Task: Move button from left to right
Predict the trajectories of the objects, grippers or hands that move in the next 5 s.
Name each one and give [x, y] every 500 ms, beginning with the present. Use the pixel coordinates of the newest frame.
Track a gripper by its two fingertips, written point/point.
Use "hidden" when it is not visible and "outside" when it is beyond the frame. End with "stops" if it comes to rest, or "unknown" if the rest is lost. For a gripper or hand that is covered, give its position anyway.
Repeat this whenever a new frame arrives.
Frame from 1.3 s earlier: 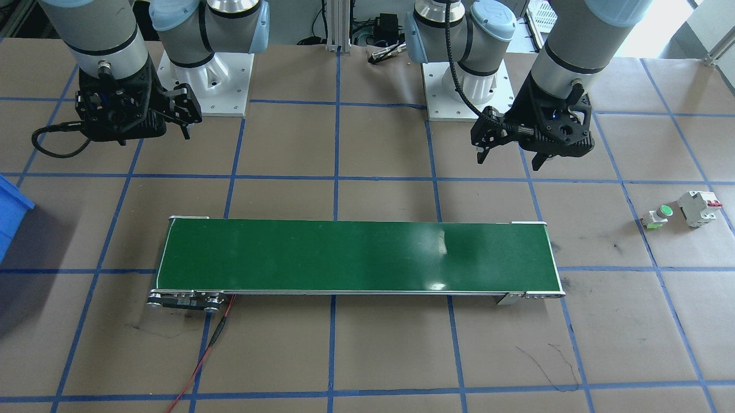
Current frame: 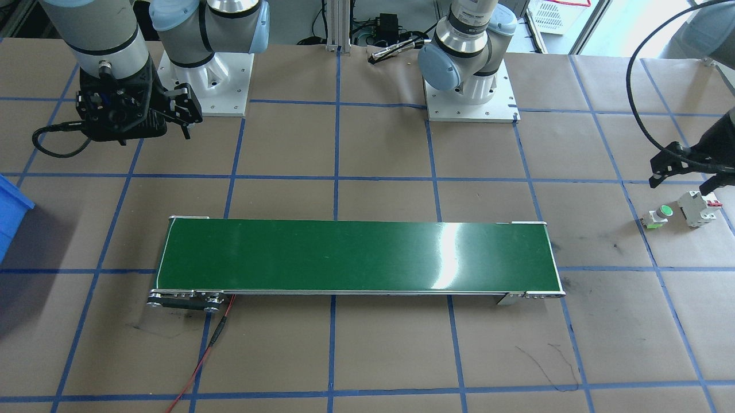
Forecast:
green push button with white body: [657, 217] [657, 217] [657, 217] [657, 217] [657, 217] [656, 217] [650, 215] [644, 214] [617, 226] [578, 246] [544, 261]
right gripper: [652, 187]/[704, 194] [651, 197]/[699, 204] [650, 207]/[694, 214] [649, 217]/[688, 224] [645, 217]/[678, 223] [640, 218]/[669, 222] [634, 216]/[663, 219] [628, 215]/[658, 217] [602, 226]/[630, 229] [565, 245]/[591, 249] [531, 258]/[558, 264]

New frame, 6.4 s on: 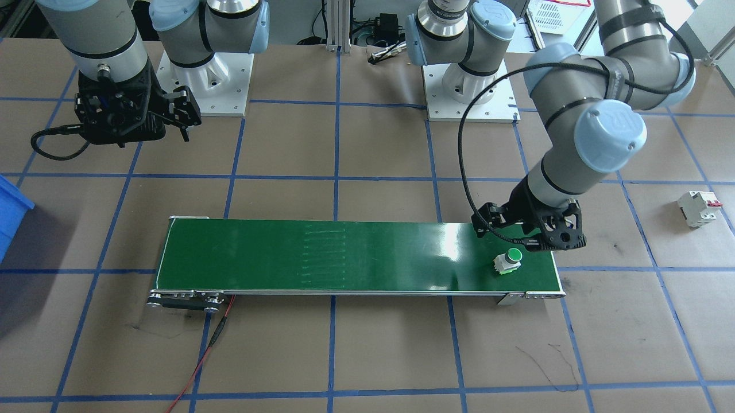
green push button with white body: [508, 260] [487, 260] [458, 260] [426, 260] [397, 260] [370, 259] [342, 259] [313, 259] [284, 259] [252, 260] [220, 261]
left gripper: [122, 147]/[186, 141] [121, 155]/[186, 150] [134, 187]/[199, 180] [152, 226]/[215, 216] [170, 237]/[233, 226] [179, 242]/[240, 231] [180, 247]/[241, 237] [190, 253]/[249, 244] [207, 260]/[263, 253] [215, 266]/[261, 259] [201, 267]/[230, 259]
right gripper: [479, 236]/[532, 247] [470, 202]/[524, 206] [470, 193]/[524, 196] [473, 191]/[527, 195] [473, 191]/[527, 196] [474, 193]/[528, 197] [476, 195]/[529, 199] [479, 198]/[531, 202] stops

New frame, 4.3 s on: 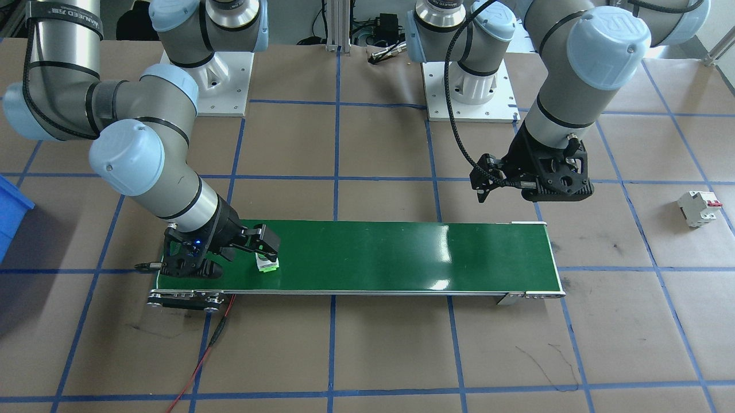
green push button with white body: [266, 259] [234, 261] [169, 260] [27, 253] hidden hidden hidden hidden hidden hidden hidden
left gripper: [222, 265]/[274, 259] [207, 266]/[244, 259] [158, 265]/[180, 257] [25, 256]/[36, 250] outside outside outside outside outside outside outside
right gripper: [481, 202]/[534, 204] [482, 202]/[535, 204] [483, 202]/[535, 203] [483, 201]/[536, 201] [483, 201]/[535, 202] [485, 198]/[538, 198] [485, 193]/[538, 193] stops

